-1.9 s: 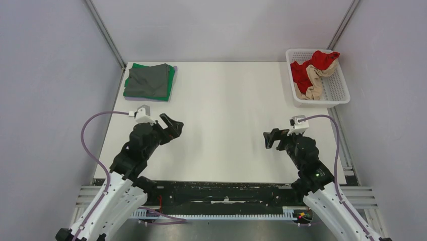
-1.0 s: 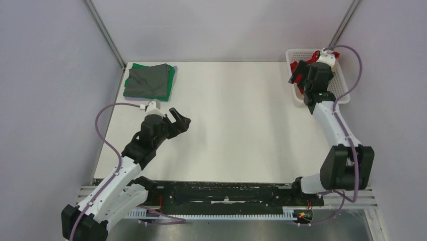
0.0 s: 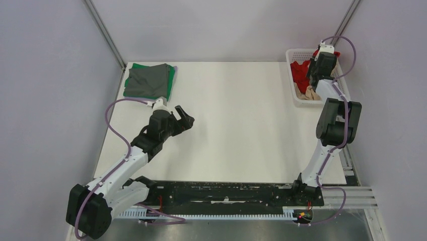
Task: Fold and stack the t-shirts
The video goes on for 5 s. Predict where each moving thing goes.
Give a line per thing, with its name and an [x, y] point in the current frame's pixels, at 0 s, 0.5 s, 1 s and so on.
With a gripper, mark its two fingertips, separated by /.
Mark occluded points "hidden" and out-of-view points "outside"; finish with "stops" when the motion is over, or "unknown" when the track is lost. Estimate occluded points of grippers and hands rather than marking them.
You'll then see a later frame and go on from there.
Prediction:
beige t-shirt: [316, 80] [317, 78] [318, 75] [316, 71] [315, 78] [314, 79] [314, 79] [322, 71] [337, 55] [347, 40] [264, 65]
red t-shirt: [311, 69] [311, 66] [311, 59] [307, 58] [305, 67] [304, 70] [304, 70] [306, 74] [310, 80] [313, 86] [315, 85]
robot's left gripper: [178, 125]/[193, 119] [178, 125]/[193, 119] [177, 124]/[192, 118] [177, 124]/[192, 118] [177, 124]/[192, 117] [177, 123]/[192, 116] [178, 123]/[193, 117] [177, 122]/[192, 116] [175, 121]/[190, 114] [174, 122]/[189, 116] [167, 125]/[183, 118]
robot's right gripper: [312, 71]/[315, 72] [322, 65]/[323, 65] [336, 41]/[337, 41] [323, 44]/[324, 44] [312, 63]/[331, 64] [318, 74]/[335, 74] [314, 84]/[325, 85] [323, 81]/[323, 81] [367, 38]/[368, 38] outside [258, 34]/[259, 34]

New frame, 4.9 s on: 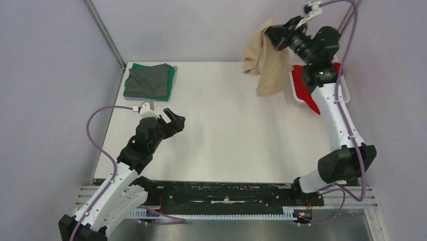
beige t-shirt: [268, 60] [235, 107] [225, 123] [227, 122] [229, 122] [231, 117] [223, 110] [213, 116] [218, 128] [225, 125] [233, 122]
robot's left gripper: [168, 124]/[183, 118] [161, 133]/[176, 125] [169, 137]/[184, 128] [184, 122]/[199, 115] [195, 120]/[202, 117] [198, 113]/[198, 113] [171, 88]/[171, 88] [129, 89]/[129, 89] [159, 105]/[159, 105] [180, 103]/[180, 103] [172, 103]/[188, 97]
robot's right gripper: [267, 27]/[267, 27] [233, 92]/[233, 92] [256, 116]/[274, 113] [256, 133]/[272, 132] [249, 134]/[261, 132] [250, 125]/[250, 125] [273, 101]/[274, 101] [293, 90]/[294, 90] [279, 98]/[279, 98] [270, 98]/[271, 98] [274, 98]/[293, 100]

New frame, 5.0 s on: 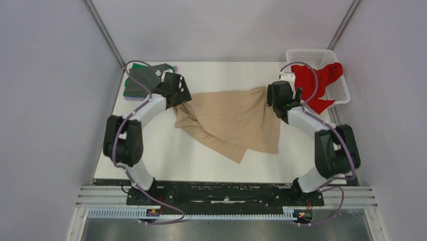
robot's left gripper: [171, 104]/[187, 98] [168, 132]/[180, 121] [179, 123]/[188, 112] [180, 123]/[189, 114] [178, 121]/[187, 113] [183, 118]/[183, 118] [178, 117]/[178, 117] [176, 120]/[176, 120] [175, 120]/[175, 120] [175, 122]/[175, 122] [175, 118]/[175, 118]
robot's right gripper: [275, 99]/[294, 102] [277, 124]/[296, 127] [277, 123]/[297, 126] [277, 124]/[297, 127] [278, 125]/[298, 128] [278, 129]/[298, 131] [270, 142]/[288, 143] [266, 151]/[282, 150] [265, 151]/[277, 150] [266, 148]/[274, 147] [272, 141]/[272, 141]

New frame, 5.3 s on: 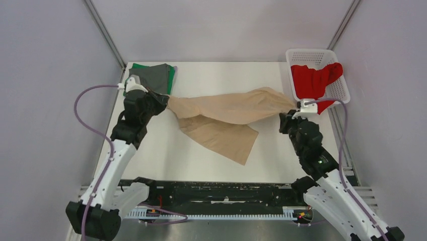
beige t-shirt: [228, 120] [209, 134] [198, 160] [207, 155] [217, 146] [220, 142] stops
robot's left gripper: [167, 97]/[167, 97] [121, 71]/[121, 71] [42, 86]/[42, 86] [143, 49]/[144, 49] [181, 79]/[182, 79] [181, 71]/[196, 66] [186, 95]/[199, 87] [192, 91]/[205, 83] [202, 84]/[214, 75] [210, 71]/[221, 62] [198, 77]/[212, 70]
robot's right gripper: [281, 113]/[282, 113] [335, 90]/[336, 90] [356, 107]/[357, 106] [297, 88]/[297, 88] [281, 100]/[282, 100] [269, 84]/[287, 85] [256, 113]/[273, 112] [256, 117]/[274, 116] [257, 117]/[275, 116] stops

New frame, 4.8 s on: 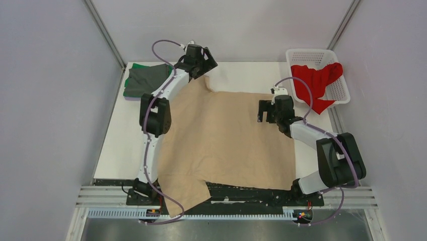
beige t-shirt: [220, 141] [220, 141] [220, 141] [220, 140] [220, 139] [220, 132] [221, 123] stops
robot's left gripper: [204, 73]/[217, 65] [200, 87]/[214, 80] [222, 79]/[234, 71] [196, 90]/[212, 83] [180, 115]/[197, 111] [180, 103]/[195, 98] [183, 95]/[198, 90] [187, 120]/[205, 116] [177, 165]/[197, 163] [170, 185]/[185, 184] [172, 188]/[180, 188]
robot's right gripper: [259, 114]/[277, 114] [260, 119]/[278, 119] [265, 117]/[283, 117] [263, 122]/[281, 122] [262, 128]/[280, 128] [260, 117]/[278, 118] [260, 107]/[277, 108] [271, 120]/[290, 123] [271, 126]/[289, 129] [273, 126]/[292, 130] [275, 128]/[294, 132]

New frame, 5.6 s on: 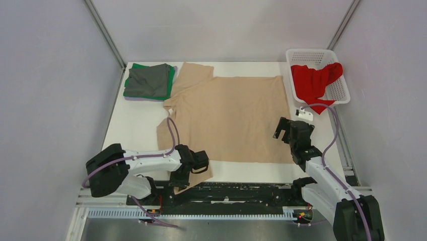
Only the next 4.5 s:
robot's left gripper: [174, 189]/[179, 189] [184, 186]/[184, 186] [189, 180]/[189, 180] [187, 182]/[187, 182] [187, 182]/[187, 182] [186, 183]/[186, 183] [186, 183]/[186, 183] [181, 186]/[181, 186] [182, 188]/[182, 188] [198, 162]/[198, 162]
robot's right gripper: [278, 129]/[296, 133] [279, 129]/[298, 134] [283, 139]/[302, 146] [287, 154]/[299, 161] [287, 153]/[296, 158] [286, 158]/[294, 162] [287, 159]/[291, 161] [291, 165]/[291, 165] [293, 167]/[293, 167] [287, 154]/[288, 154]

